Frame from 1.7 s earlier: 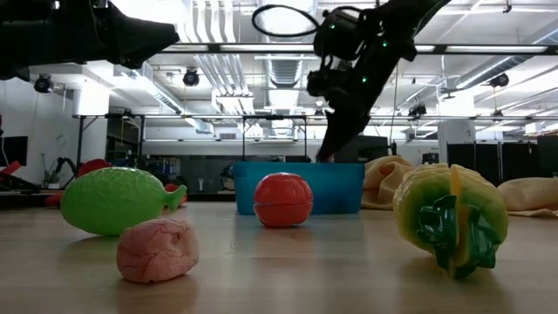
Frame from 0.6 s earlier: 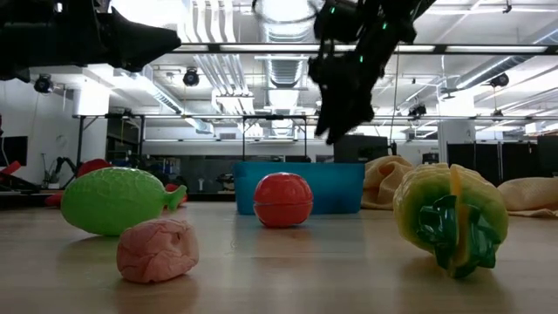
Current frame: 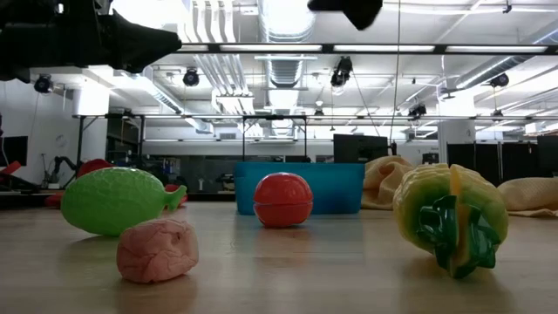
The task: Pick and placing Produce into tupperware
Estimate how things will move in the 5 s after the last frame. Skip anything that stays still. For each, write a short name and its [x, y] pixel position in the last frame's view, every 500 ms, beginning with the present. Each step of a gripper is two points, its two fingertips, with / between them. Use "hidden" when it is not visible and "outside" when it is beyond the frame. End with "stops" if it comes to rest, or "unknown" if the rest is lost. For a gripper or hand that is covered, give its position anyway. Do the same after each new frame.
red toy tomato: [283, 200] [283, 200] [283, 200] [283, 200] [283, 200] [284, 199] [285, 168] [293, 130] [310, 147] [327, 163] hidden
robot's right gripper: outside/[310, 11] [271, 29]/[272, 66] [256, 107]/[275, 125] [262, 180]/[282, 180] [263, 222]/[281, 212] [261, 229]/[273, 220] [268, 201]/[279, 194] [274, 120]/[286, 118] [301, 151]/[310, 146] [319, 175]/[328, 167] [317, 164]/[326, 157]

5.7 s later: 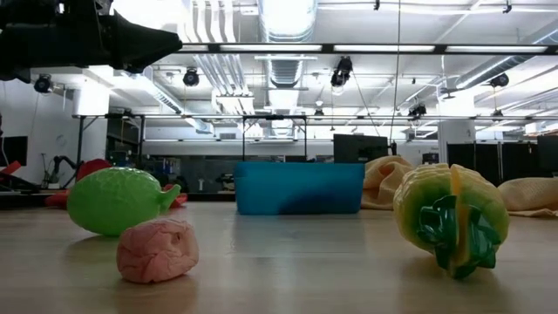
robot's right gripper: outside outside outside outside outside outside outside outside outside [423, 113]/[436, 124] [329, 122]/[336, 126]

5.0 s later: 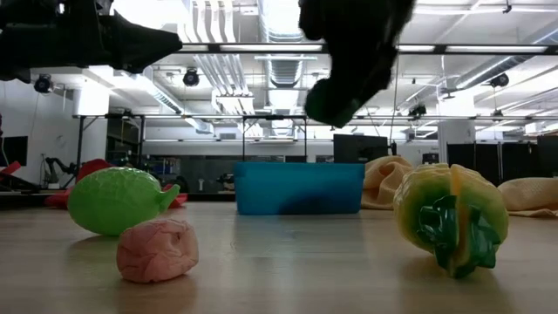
dark green toy pepper: [330, 103] [319, 130] [316, 158] [317, 163] hidden hidden hidden hidden hidden hidden hidden
robot's right gripper: [329, 122]/[336, 126] [314, 144]/[319, 146] [315, 168]/[320, 168] [317, 173]/[322, 173] [309, 148]/[318, 151] [320, 19]/[314, 48] outside outside/[364, 42] [556, 180]/[386, 177] [509, 212]/[376, 195] [504, 244]/[392, 221]

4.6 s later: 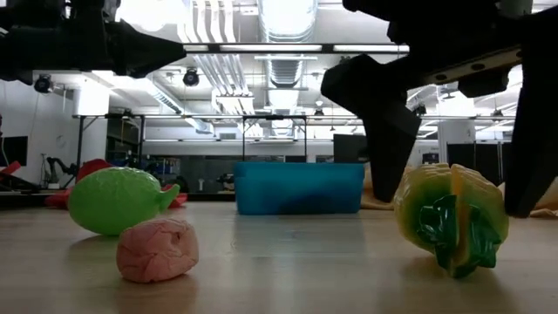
yellow toy pineapple: [451, 218] [450, 216] [450, 214] [355, 118] [293, 87] [294, 121] [308, 147] hidden hidden hidden hidden
robot's right gripper: [508, 223]/[385, 204] [501, 245]/[393, 223] [496, 245]/[399, 225] [383, 136]/[338, 142] [292, 87]/[281, 89] [296, 124]/[294, 125] [310, 159]/[309, 158] [316, 170]/[315, 169] [296, 119]/[297, 128] [308, 50]/[298, 77] [217, 73]/[219, 112]

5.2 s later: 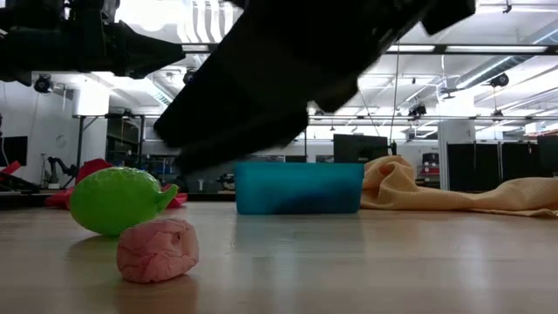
wrinkled pink toy produce: [158, 250] [158, 250] [161, 249] [179, 241] [227, 185] [263, 121] [289, 151] hidden hidden hidden hidden
robot's right gripper: [167, 139]/[183, 163] [128, 274]/[157, 255] [128, 270]/[155, 256] [157, 269]/[168, 257] [229, 209]/[226, 205] [261, 113]/[260, 112] [293, 161]/[293, 160] [285, 154]/[288, 155] [284, 28]/[285, 41] outside outside

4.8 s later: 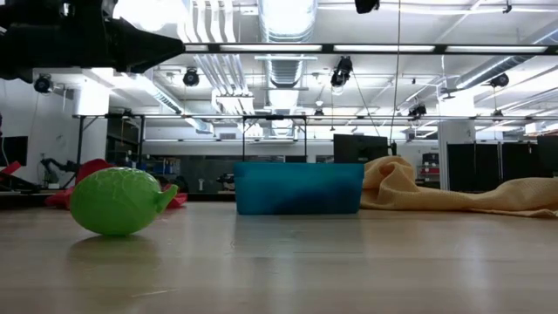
light green toy gourd: [120, 201] [120, 201] [120, 201] [120, 201] [120, 201] [120, 201] [120, 201] [120, 201] [120, 201] [131, 201] [153, 201]
robot's left gripper: [182, 48]/[179, 45] [184, 40]/[178, 36] [222, 49]/[211, 44] [246, 90]/[230, 91] [239, 118]/[219, 119] [227, 109]/[183, 123] [209, 115]/[157, 126] [195, 146]/[144, 151] [181, 147]/[128, 141] [174, 175]/[116, 165] [177, 187]/[118, 179]

